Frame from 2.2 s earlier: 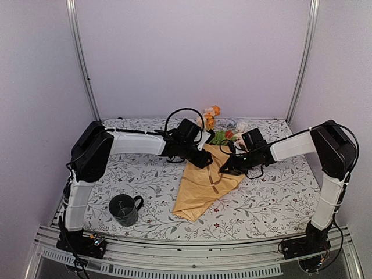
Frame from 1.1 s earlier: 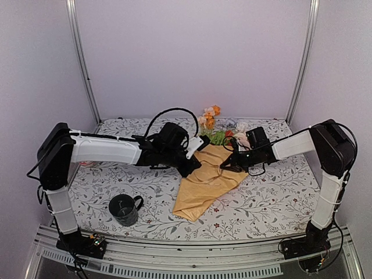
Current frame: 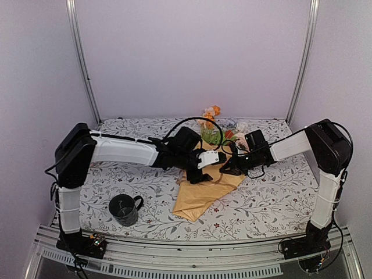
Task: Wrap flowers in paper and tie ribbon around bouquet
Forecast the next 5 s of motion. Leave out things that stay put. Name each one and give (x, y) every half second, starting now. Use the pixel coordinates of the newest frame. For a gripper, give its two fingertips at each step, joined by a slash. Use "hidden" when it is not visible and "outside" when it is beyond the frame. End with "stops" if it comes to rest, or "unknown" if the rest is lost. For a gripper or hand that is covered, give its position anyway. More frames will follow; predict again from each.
robot's left gripper: (209, 163)/(211, 180) (214, 180)/(213, 189) (213, 181)/(213, 182) (218, 157)/(218, 157) (215, 153)/(215, 153) (211, 171)/(211, 171) (208, 163)/(212, 173) (207, 160)/(209, 176) (218, 173)/(215, 191) (220, 182)/(217, 192) (221, 188)/(221, 188)
robot's right gripper: (221, 171)/(221, 171) (221, 171)/(221, 172) (222, 173)/(222, 173) (220, 173)/(220, 173) (215, 180)/(217, 181) (219, 184)/(221, 185) (219, 183)/(220, 183) (218, 180)/(219, 180) (221, 168)/(221, 168) (223, 172)/(223, 172) (224, 175)/(224, 175)

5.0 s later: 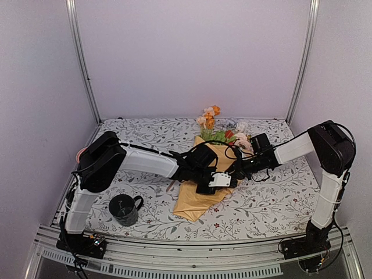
robot's left gripper: (221, 188)/(221, 188) (220, 176)/(220, 177) (219, 168)/(219, 169) (217, 168)/(217, 168) (218, 166)/(218, 167) (218, 165)/(218, 166) (218, 174)/(218, 174) (218, 174)/(218, 174) (218, 174)/(218, 174) (219, 167)/(221, 174) (209, 149)/(218, 165)
robot's right gripper: (224, 175)/(224, 175) (225, 178)/(225, 178) (224, 177)/(224, 177) (218, 162)/(218, 163) (213, 178)/(213, 178) (217, 181)/(217, 182) (231, 169)/(231, 170) (225, 176)/(226, 177) (222, 179)/(227, 182) (224, 184)/(226, 185) (225, 184)/(226, 185)

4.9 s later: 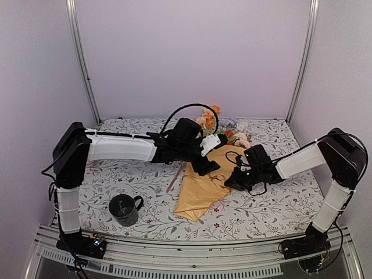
robot's left gripper: (211, 151)/(219, 168) (168, 187)/(172, 190) (193, 209)/(196, 214) (206, 196)/(208, 206) (213, 168)/(217, 178) (215, 172)/(218, 178) (214, 175)/(216, 181) (214, 175)/(217, 181) (213, 174)/(216, 179) (213, 175)/(216, 180) (214, 174)/(215, 177)
robot's right gripper: (225, 184)/(226, 185) (224, 183)/(225, 184) (228, 181)/(228, 181) (227, 169)/(228, 169) (227, 170)/(228, 170) (226, 168)/(229, 169) (229, 157)/(231, 157) (222, 175)/(226, 175) (222, 183)/(226, 183) stops

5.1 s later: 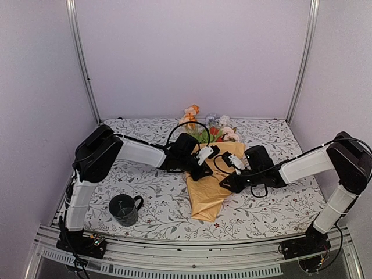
robot's left gripper: (210, 172)/(212, 174) (210, 172)/(212, 174) (210, 172)/(211, 174) (210, 172)/(211, 174) (210, 173)/(212, 175) (209, 171)/(213, 176) (196, 155)/(204, 165) (177, 174)/(184, 179) (183, 177)/(184, 177) (183, 177)/(183, 177) (178, 171)/(178, 171)
robot's right gripper: (220, 185)/(223, 182) (215, 178)/(219, 175) (214, 178)/(217, 175) (217, 185)/(221, 181) (214, 185)/(217, 182) (217, 182)/(217, 182) (221, 178)/(221, 178) (221, 179)/(222, 178) (221, 178)/(223, 177) (221, 178)/(221, 178) (238, 172)/(238, 172)

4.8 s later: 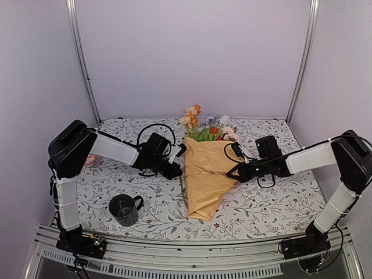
paper-wrapped flower bouquet: (210, 162) (212, 159) (215, 156) (217, 156) (218, 156) (217, 156) (216, 157) (215, 158) stops
tan ribbon: (202, 174) (207, 172) (212, 171) (212, 173) (210, 174) (211, 176) (212, 176) (211, 174) (210, 174) (209, 176) (208, 178)
robot's left gripper: (180, 173)/(181, 173) (172, 170)/(172, 170) (157, 167)/(157, 167) (142, 168)/(143, 168) (134, 166)/(134, 166) (145, 159)/(145, 159) (204, 151)/(210, 168) (224, 139)/(230, 159) (229, 147)/(229, 148) (219, 139)/(219, 139) (220, 140)/(221, 140)
robot's right gripper: (228, 175)/(228, 175) (250, 160)/(250, 160) (281, 161)/(281, 161) (300, 170)/(300, 170) (301, 174)/(301, 174) (288, 167)/(288, 167) (245, 128)/(245, 128) (226, 120)/(226, 120) (225, 126)/(225, 126) (225, 165)/(229, 165) (215, 190)/(216, 190)

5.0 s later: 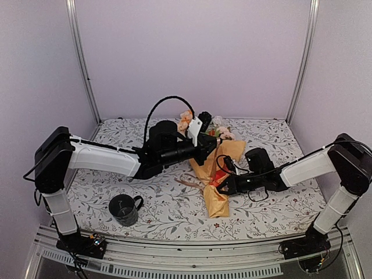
tan ribbon: (208, 178) (209, 178) (210, 179) (210, 179) (209, 180) (208, 180) (208, 180) (208, 180) (209, 181) (213, 183) (215, 184)
robot's left gripper: (221, 140)/(221, 140) (227, 147)/(227, 147) (227, 146)/(227, 146) (226, 145)/(226, 145) (226, 145)/(227, 146) (207, 146)/(220, 162) (179, 174)/(189, 180) (189, 178)/(195, 183) (187, 182)/(188, 182) (176, 183)/(176, 183) (173, 182)/(173, 182)
robot's right gripper: (215, 191)/(216, 191) (216, 197)/(217, 197) (217, 184)/(219, 184) (222, 171)/(228, 166) (214, 158)/(216, 156) (220, 155)/(220, 155) (221, 155)/(221, 155) (221, 155)/(221, 155) (227, 154)/(227, 154) (257, 179)/(257, 179) (259, 181)/(259, 181)

